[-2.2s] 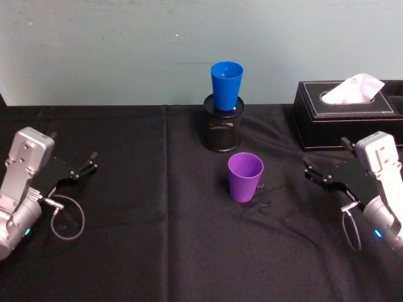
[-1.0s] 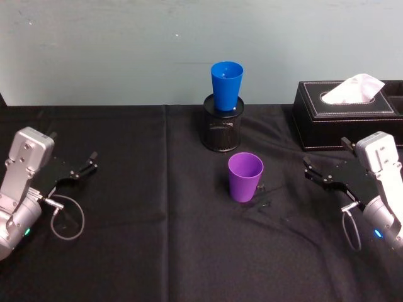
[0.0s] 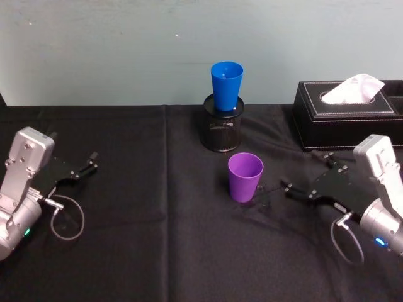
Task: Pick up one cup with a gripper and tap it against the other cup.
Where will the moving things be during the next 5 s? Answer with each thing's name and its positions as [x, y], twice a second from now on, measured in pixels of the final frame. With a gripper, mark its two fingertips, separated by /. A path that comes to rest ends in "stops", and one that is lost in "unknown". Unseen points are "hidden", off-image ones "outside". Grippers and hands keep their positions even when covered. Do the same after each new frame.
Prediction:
purple plastic cup: [244, 177] [244, 177] [244, 177] [244, 174] [244, 171] [250, 142] [249, 131] stops
robot's right gripper: [282, 179]/[313, 155] [254, 191]/[278, 167] [238, 183]/[264, 162] [228, 180]/[254, 161] [228, 170]/[247, 156] [232, 141]/[252, 125] [231, 131]/[251, 115] stops

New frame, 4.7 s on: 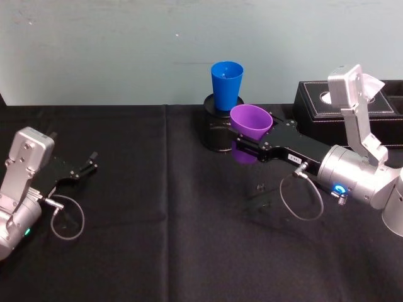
purple plastic cup: [249, 132] [249, 132] [249, 132] [249, 132] [249, 132] [249, 132] [249, 132] [249, 132] [242, 126] [232, 110] [227, 110]
robot's right gripper: [231, 132]/[251, 116] [231, 132]/[251, 116] [231, 132]/[251, 116] [231, 132]/[251, 116] [231, 132]/[251, 116] [231, 132]/[251, 116] [231, 132]/[251, 116] [231, 132]/[251, 116] [224, 126]/[244, 109] [216, 109]/[235, 95] [210, 107]/[230, 96]

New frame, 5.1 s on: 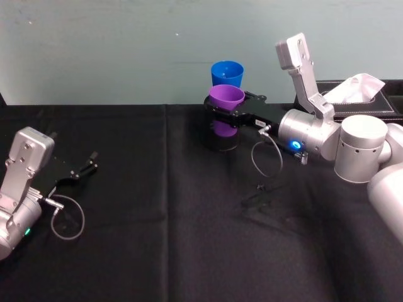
robot's right gripper: [210, 107]/[229, 96] [210, 101]/[229, 91] stops

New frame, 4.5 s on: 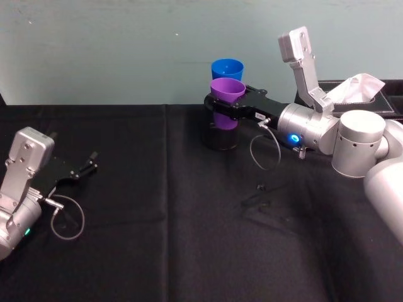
purple plastic cup: [227, 103] [227, 103] [227, 103] [227, 103] [227, 103] [227, 103] [227, 103] [227, 103] [227, 105] [231, 121] [235, 145]
robot's right gripper: [211, 99]/[230, 89] [211, 99]/[230, 89] [211, 99]/[230, 89] [211, 99]/[230, 89] [211, 99]/[230, 89] [211, 99]/[230, 89] [211, 99]/[230, 89] [211, 99]/[230, 89] [211, 99]/[230, 89] [215, 119]/[234, 107] [219, 143]/[237, 129]

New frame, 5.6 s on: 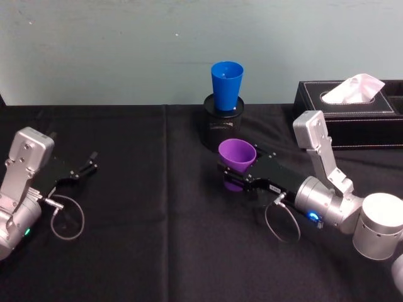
purple plastic cup: [236, 164] [238, 173] [239, 176] stops
robot's right gripper: [220, 164]/[239, 148] [223, 173]/[240, 157] [221, 177]/[241, 159] [223, 167]/[248, 146] [249, 133]/[280, 115] [282, 136]/[318, 123] [287, 145]/[322, 133] stops

